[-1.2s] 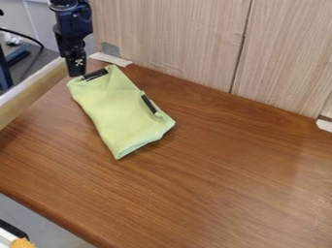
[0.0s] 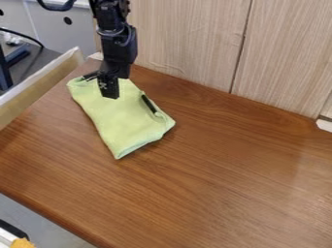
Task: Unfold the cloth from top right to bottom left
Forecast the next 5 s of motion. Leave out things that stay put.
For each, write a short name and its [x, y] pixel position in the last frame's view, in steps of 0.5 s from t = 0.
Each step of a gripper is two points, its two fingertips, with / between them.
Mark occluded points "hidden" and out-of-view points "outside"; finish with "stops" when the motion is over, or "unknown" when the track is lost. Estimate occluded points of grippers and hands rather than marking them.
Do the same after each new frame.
light green cloth: [120, 111] [120, 111] [120, 111] [120, 111] [120, 111] [120, 111] [121, 111] [121, 110] [122, 110] [114, 116] [109, 121]
black robot gripper: [112, 97]/[124, 78] [125, 102]/[144, 84] [138, 103]/[161, 87] [139, 108]/[161, 93] [143, 108]/[157, 99] [147, 109]/[153, 105] [132, 113]/[137, 110] [113, 118]/[118, 115] [94, 123]/[99, 120] [68, 145]/[73, 143] [56, 159]/[62, 157]

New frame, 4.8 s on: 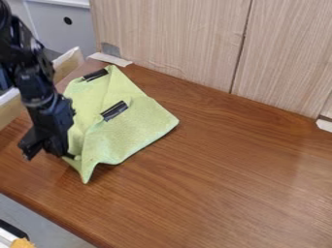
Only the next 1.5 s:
black robot gripper: [58, 156]/[63, 153] [54, 162]/[62, 158] [53, 157]/[69, 143] [51, 153]/[76, 128]

